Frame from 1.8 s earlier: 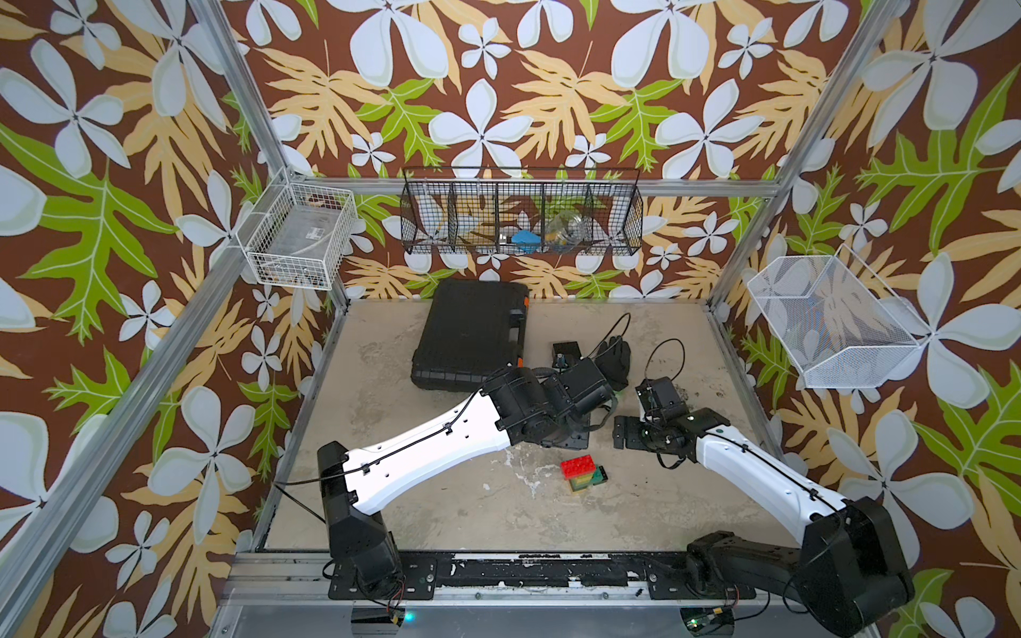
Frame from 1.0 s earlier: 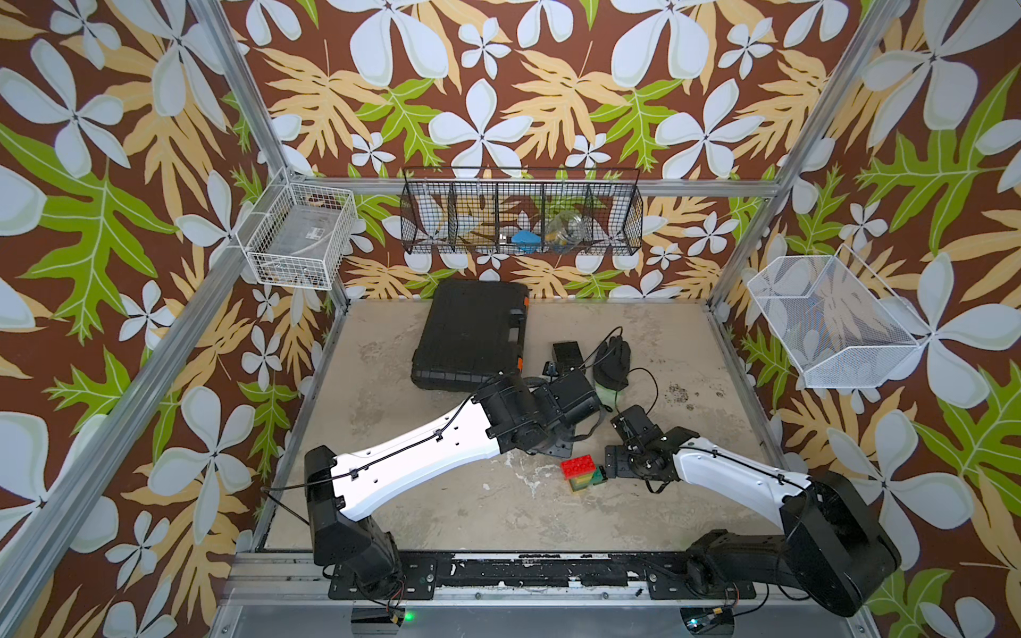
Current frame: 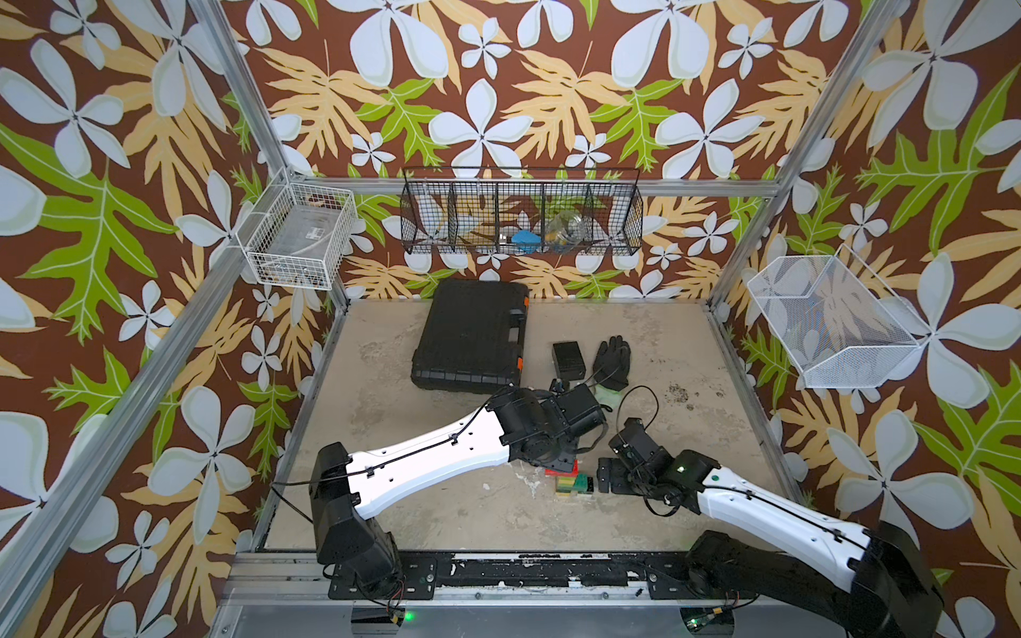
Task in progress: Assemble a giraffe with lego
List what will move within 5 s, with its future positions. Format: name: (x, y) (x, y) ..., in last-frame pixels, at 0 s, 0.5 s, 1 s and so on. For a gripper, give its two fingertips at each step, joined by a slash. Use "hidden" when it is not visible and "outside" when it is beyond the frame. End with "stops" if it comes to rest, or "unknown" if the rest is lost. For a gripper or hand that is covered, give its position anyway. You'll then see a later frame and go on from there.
robot's left gripper: (546, 451)/(562, 456) (573, 456)/(590, 461) (573, 458)/(590, 463) (566, 460)/(582, 463) (564, 461)/(581, 464) (562, 461)/(578, 463) (561, 462)/(577, 465) (565, 460)/(581, 463) (563, 467)/(579, 470) stops
robot's right gripper: (599, 474)/(639, 477) (619, 445)/(657, 456) (619, 442)/(656, 451) (619, 435)/(656, 443) (619, 431)/(656, 437) (619, 412)/(657, 418) (624, 405)/(663, 410) (629, 404)/(669, 408) (638, 400)/(679, 406) (646, 397)/(687, 404) (649, 397)/(688, 406)

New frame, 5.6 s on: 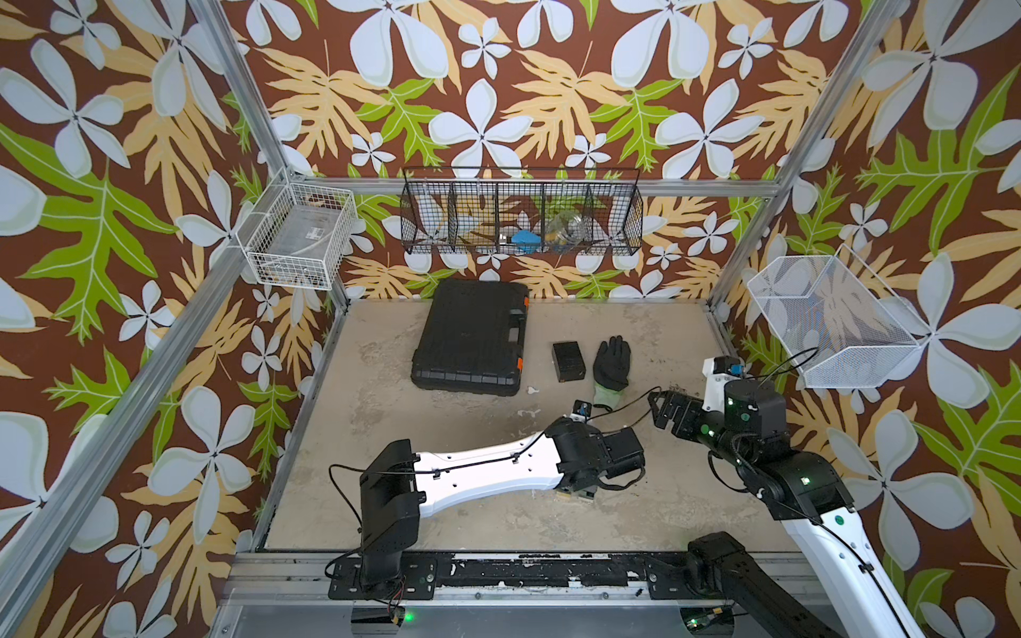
robot's left gripper: (557, 467)/(576, 472) (566, 465)/(586, 471) (569, 462)/(594, 469) (571, 437)/(602, 444) (502, 421)/(536, 423) (502, 423)/(536, 425) (498, 425)/(531, 427) stops
robot's right gripper: (650, 396)/(690, 407) (651, 394)/(691, 406) (651, 394)/(690, 406) (641, 409)/(681, 418) (605, 453)/(635, 452) (591, 474)/(618, 469) (580, 460)/(608, 457) (577, 463)/(607, 459) stops

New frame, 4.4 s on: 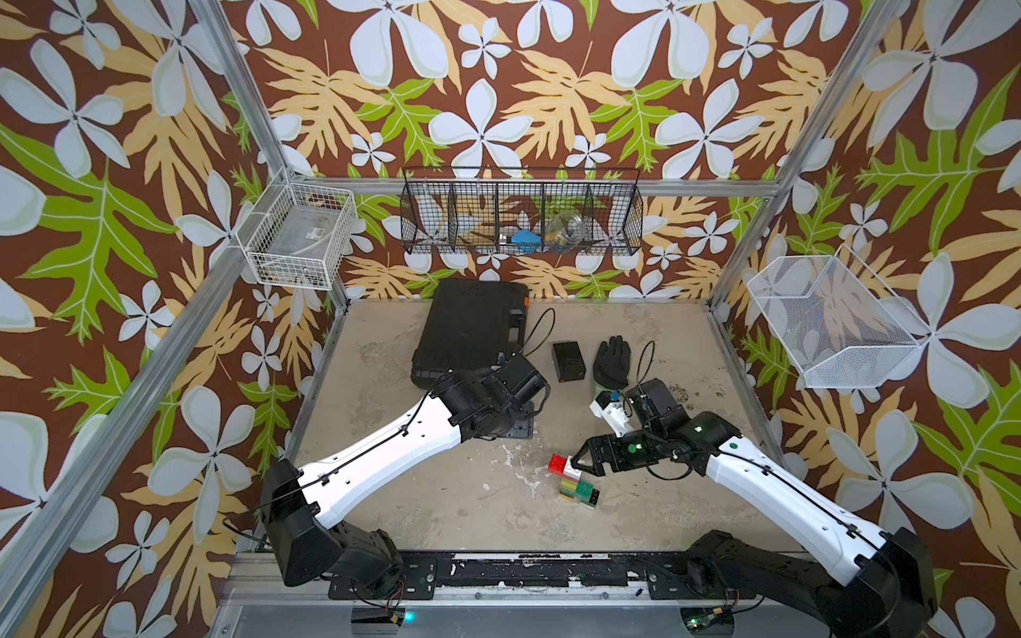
robot's left gripper: (494, 421)/(526, 423) (495, 419)/(527, 421) (494, 413)/(529, 415) (466, 412)/(512, 420) (492, 452)/(529, 473) (518, 484)/(554, 511) (539, 482)/(576, 511) (549, 470)/(583, 495) (560, 472)/(587, 493) (566, 474)/(586, 489) (570, 472)/(582, 481)
robot's right gripper: (574, 465)/(603, 460) (574, 468)/(603, 463) (580, 441)/(614, 435) (584, 439)/(617, 433) (588, 438)/(622, 433) (590, 434)/(627, 431) (598, 431)/(635, 433) (608, 426)/(644, 429) (611, 421)/(648, 425) stops

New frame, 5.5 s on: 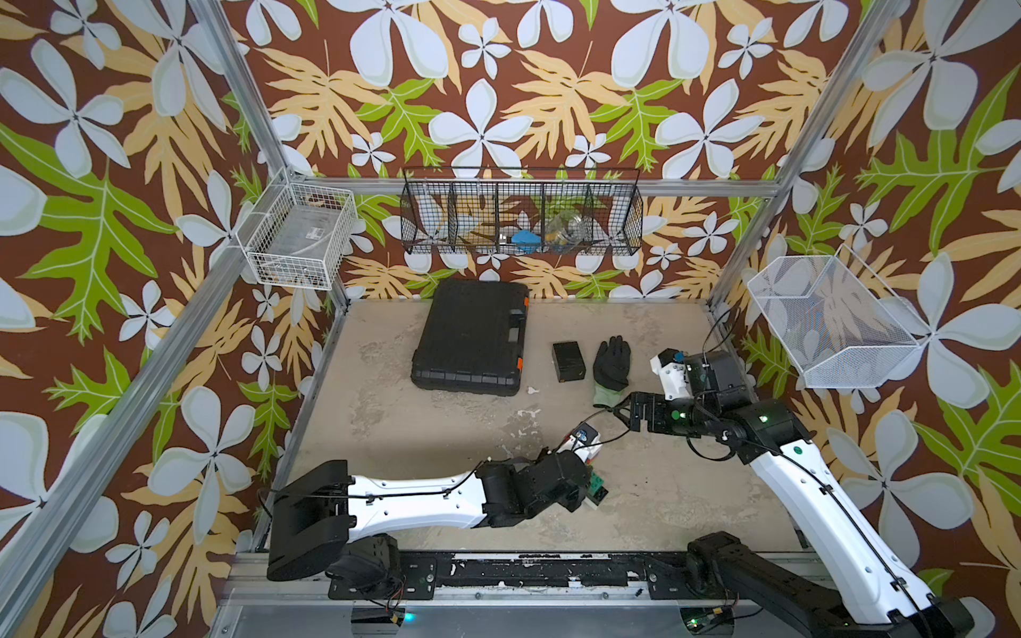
green, yellow and black lego assembly: (590, 486) (518, 499) (499, 515) stops
red and white lego assembly: (585, 451) hidden hidden hidden hidden (530, 467) stops
robot's left gripper: (576, 458)/(589, 470) (523, 468)/(534, 480) (515, 478)/(525, 489) (516, 478)/(526, 489) (516, 478)/(526, 489) (522, 462)/(542, 483) (491, 463)/(521, 487) (491, 479)/(519, 501) (492, 486)/(519, 506) (493, 491)/(513, 504) (491, 492)/(509, 504)
robot's right gripper: (615, 411)/(652, 415) (626, 399)/(661, 406) (634, 388)/(671, 390) (641, 386)/(680, 385) (641, 390)/(681, 389) (644, 390)/(684, 390) (638, 404)/(678, 405) (635, 416)/(672, 421) stops

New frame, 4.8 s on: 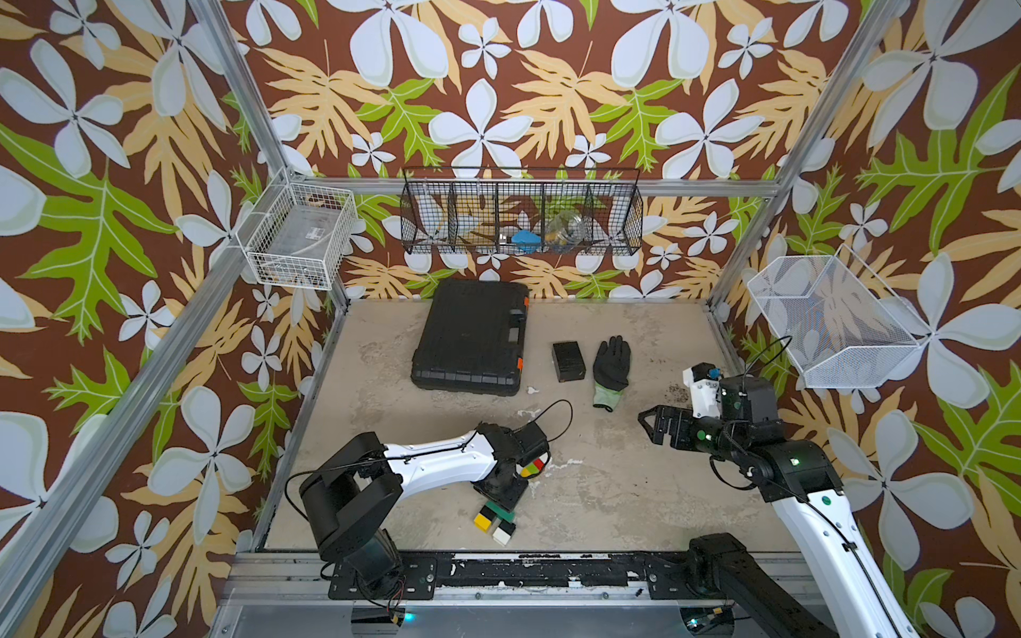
green, yellow and black lego assembly: (496, 517) (495, 520) (505, 506) (525, 481) (555, 458) (573, 455) (584, 463) (586, 473) (581, 475) stops
robot's left gripper: (493, 492)/(510, 504) (489, 493)/(506, 504) (493, 492)/(505, 501) (524, 447)/(538, 455) (549, 430)/(563, 439) (563, 424)/(576, 433) (575, 432)/(589, 442) (578, 446)/(592, 456) (570, 452)/(584, 462) (558, 456)/(581, 472) (540, 447)/(573, 471)
robot's right gripper: (640, 417)/(678, 422) (637, 417)/(675, 423) (636, 414)/(673, 419) (637, 411)/(676, 417) (639, 427)/(675, 440) (649, 442)/(688, 461) (655, 454)/(694, 476) (661, 464)/(702, 487) (664, 472)/(703, 498) (664, 472)/(703, 498) (659, 453)/(698, 477)

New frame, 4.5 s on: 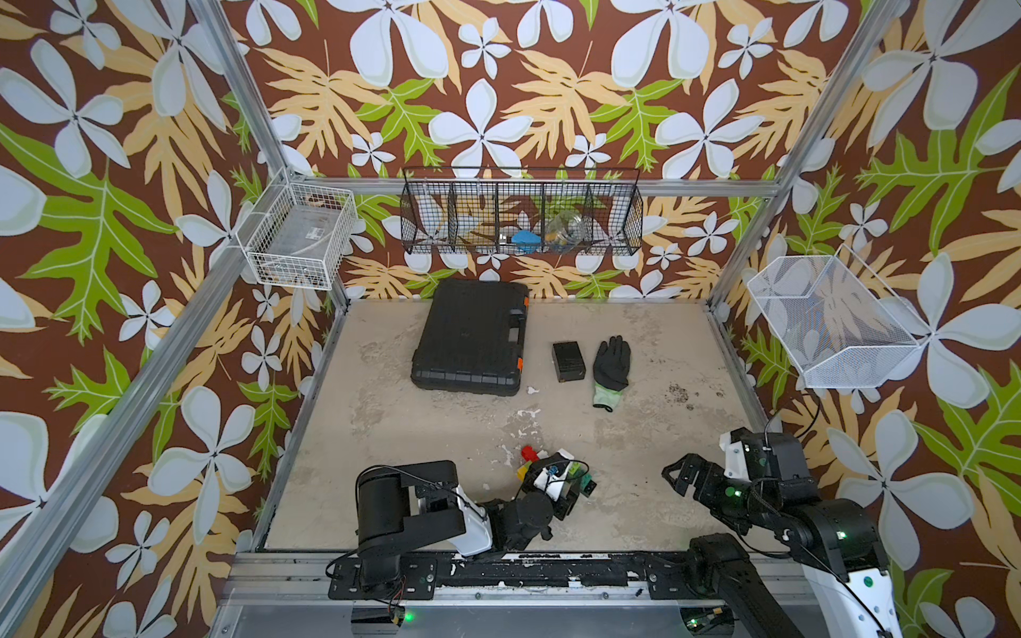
red and white lego assembly: (530, 463) (533, 463) (536, 464) (538, 465) (538, 466) (538, 464) (540, 447) (547, 416) (551, 422) stops
robot's left gripper: (557, 456)/(581, 473) (538, 446)/(571, 470) (520, 447)/(550, 469) (513, 461)/(537, 485) (524, 462)/(541, 480) (530, 465)/(540, 475) (527, 446)/(538, 457) (537, 419)/(549, 431) (541, 425)/(553, 438) stops
robot's right gripper: (664, 471)/(702, 498) (658, 451)/(697, 474) (641, 429)/(680, 439) (634, 430)/(671, 438) (631, 425)/(666, 432) (630, 421)/(666, 428) (627, 424)/(661, 429) (602, 434)/(616, 435) (567, 427)/(582, 430) (553, 425)/(566, 427) (552, 427)/(562, 429)

